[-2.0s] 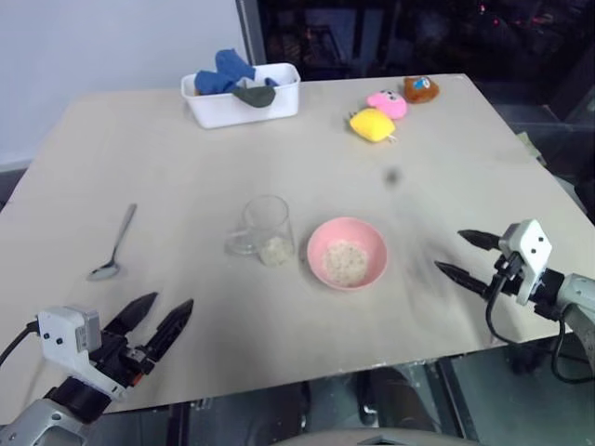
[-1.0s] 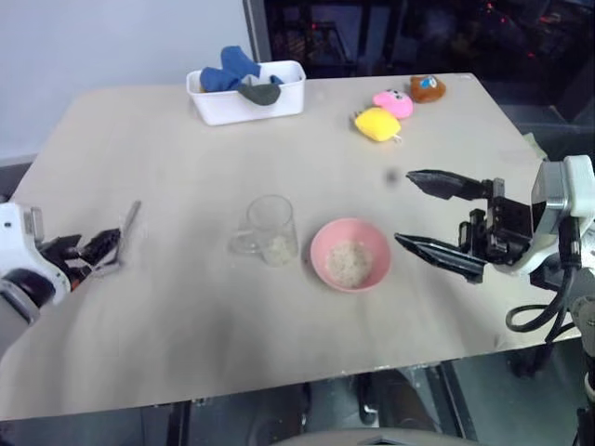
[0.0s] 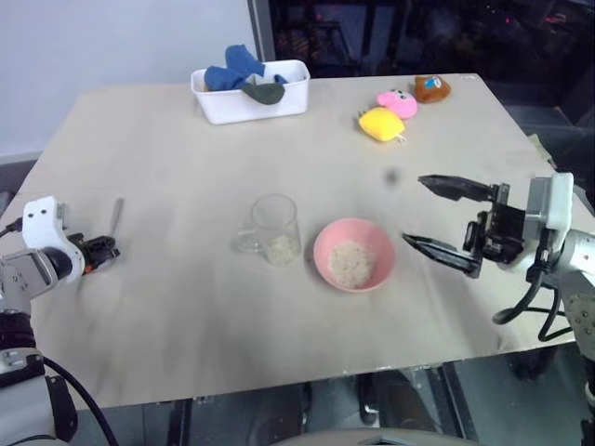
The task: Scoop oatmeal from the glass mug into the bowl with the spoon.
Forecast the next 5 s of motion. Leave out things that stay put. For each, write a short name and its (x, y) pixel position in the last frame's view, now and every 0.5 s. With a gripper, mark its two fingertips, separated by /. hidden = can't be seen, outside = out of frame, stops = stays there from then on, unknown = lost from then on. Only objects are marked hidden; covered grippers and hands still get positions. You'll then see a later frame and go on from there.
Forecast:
metal spoon: (109, 241) (145, 117) (265, 72) (273, 90) (276, 94) (310, 94) (332, 94) (336, 99) (329, 109) (314, 122) (306, 151)
glass mug: (269, 231) (269, 231) (269, 231) (269, 231) (269, 231) (269, 231) (268, 232) (263, 234) (261, 216) (277, 182) (295, 169)
spoonful of oatmeal: (277, 251) (277, 251) (277, 251) (277, 251) (277, 251) (277, 251) (276, 251) (272, 254) (267, 239) (274, 206) (285, 194)
left gripper: (112, 241)/(115, 242) (145, 116)/(152, 120) (259, 78)/(265, 84) (263, 98)/(269, 105) (269, 102)/(280, 115) (220, 193)/(241, 201) (202, 246)/(226, 249) (215, 235)/(229, 237) (224, 208)/(231, 210) (237, 167)/(243, 169) (257, 148)/(263, 151)
right gripper: (417, 178)/(402, 235) (372, 113)/(348, 157) (294, 76)/(267, 86) (283, 42)/(274, 46) (289, 48)/(284, 51) (329, 51)/(325, 53) (355, 51)/(350, 54) (359, 57)/(355, 60) (348, 66)/(343, 70) (323, 85)/(318, 88) (308, 118)/(303, 122)

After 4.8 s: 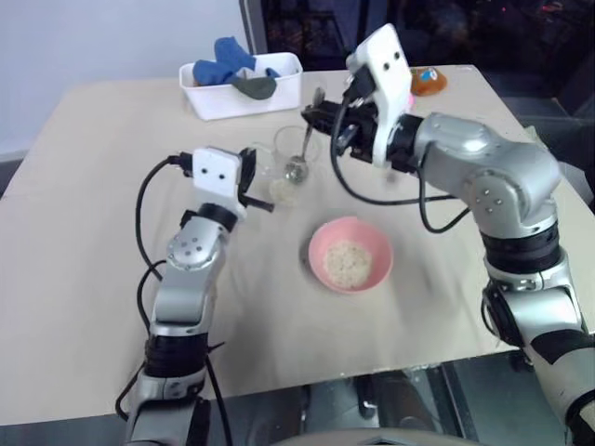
metal spoon: (306, 141) (305, 164) (321, 157) (326, 163) (302, 192) (291, 205) (291, 202) (292, 202) (304, 179) (348, 149) (376, 137)
glass mug: (289, 166) (303, 172) (301, 181) (300, 189) (285, 213) (279, 226) (281, 224) (286, 214) (295, 197) (322, 184) (320, 200)
spoonful of oatmeal: (283, 191) (289, 197) (289, 206) (290, 214) (283, 236) (282, 248) (284, 247) (286, 236) (288, 216) (316, 191) (338, 180)
left gripper: (249, 148)/(256, 150) (268, 150)/(274, 152) (267, 157)/(273, 160) (268, 164)/(273, 166) (250, 200)/(257, 202) (239, 212)/(254, 219) (247, 201)/(256, 207) (253, 184)/(260, 189) (262, 165)/(268, 169) (292, 150)/(298, 156) (292, 167)/(298, 172)
right gripper: (306, 110)/(301, 113) (311, 130)/(307, 134) (331, 121)/(326, 125) (337, 126)/(333, 130) (306, 156)/(302, 159) (292, 170)/(287, 173) (290, 170)/(285, 174) (289, 177)/(284, 181) (308, 149)/(303, 152) (364, 107)/(359, 110) (395, 94)/(390, 98)

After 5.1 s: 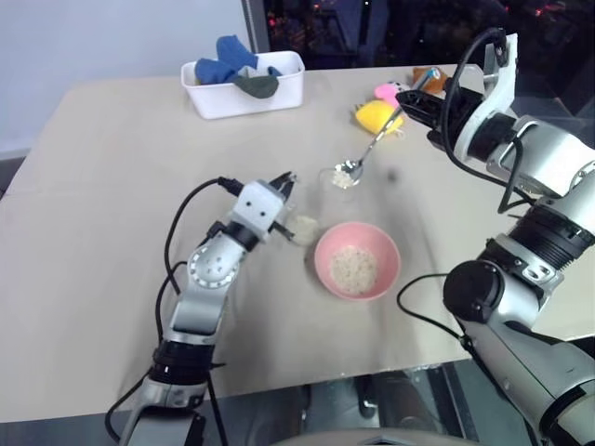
metal spoon: (380, 135) (388, 149) (392, 156) (399, 169) (399, 190) (379, 194) (370, 158) (339, 158) (291, 173) (228, 175) (216, 184)
glass mug: (318, 204) (320, 205) (317, 213) (311, 214) (305, 209) (302, 207) (300, 206) (302, 205) (273, 191) (223, 189) (212, 196)
spoonful of oatmeal: (342, 178) (347, 187) (349, 191) (355, 203) (363, 230) (358, 261) (357, 268) stops
left gripper: (290, 172)/(296, 177) (292, 171)/(297, 175) (290, 177)/(294, 182) (283, 177)/(288, 183) (277, 173)/(282, 177) (271, 173)/(276, 177) (268, 173)/(274, 177) (270, 171)/(276, 175) (235, 169)/(242, 172) (182, 179)/(190, 180) (170, 189)/(185, 192)
right gripper: (400, 93)/(395, 97) (414, 107)/(409, 111) (423, 117)/(418, 120) (430, 131)/(425, 134) (425, 153)/(420, 156) (395, 159)/(390, 164) (387, 111)/(381, 115) (352, 110)/(346, 115) (335, 135)/(315, 161) (396, 186)/(375, 219) (410, 205)/(392, 244)

